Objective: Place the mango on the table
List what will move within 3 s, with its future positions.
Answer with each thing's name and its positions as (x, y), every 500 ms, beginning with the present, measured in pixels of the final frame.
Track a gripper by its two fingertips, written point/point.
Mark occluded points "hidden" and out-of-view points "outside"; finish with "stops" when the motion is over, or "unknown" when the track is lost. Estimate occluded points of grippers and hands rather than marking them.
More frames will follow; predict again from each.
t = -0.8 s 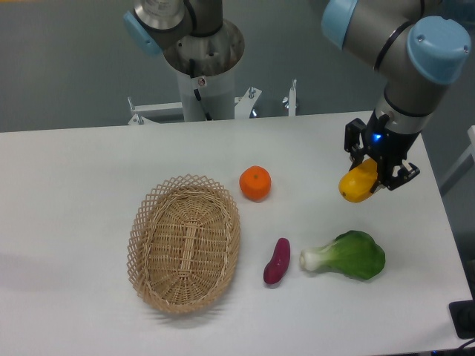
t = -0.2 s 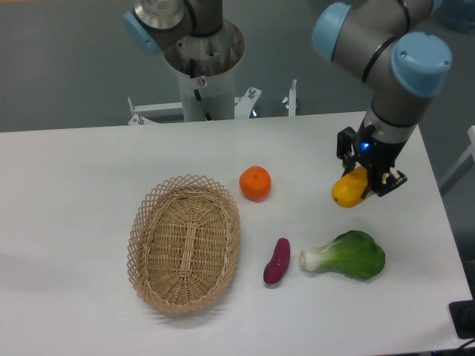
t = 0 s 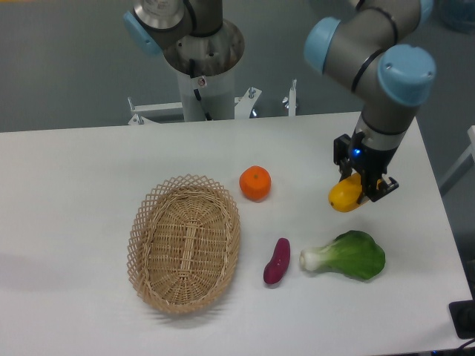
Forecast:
yellow mango: (350, 191) (358, 201) (353, 207) (348, 207) stops
gripper: (359, 199)/(343, 183) (361, 209)/(350, 193) (355, 215)/(344, 199) (347, 213)/(335, 195) (364, 219)/(341, 190) (383, 232)/(351, 200) (418, 213)/(378, 181)

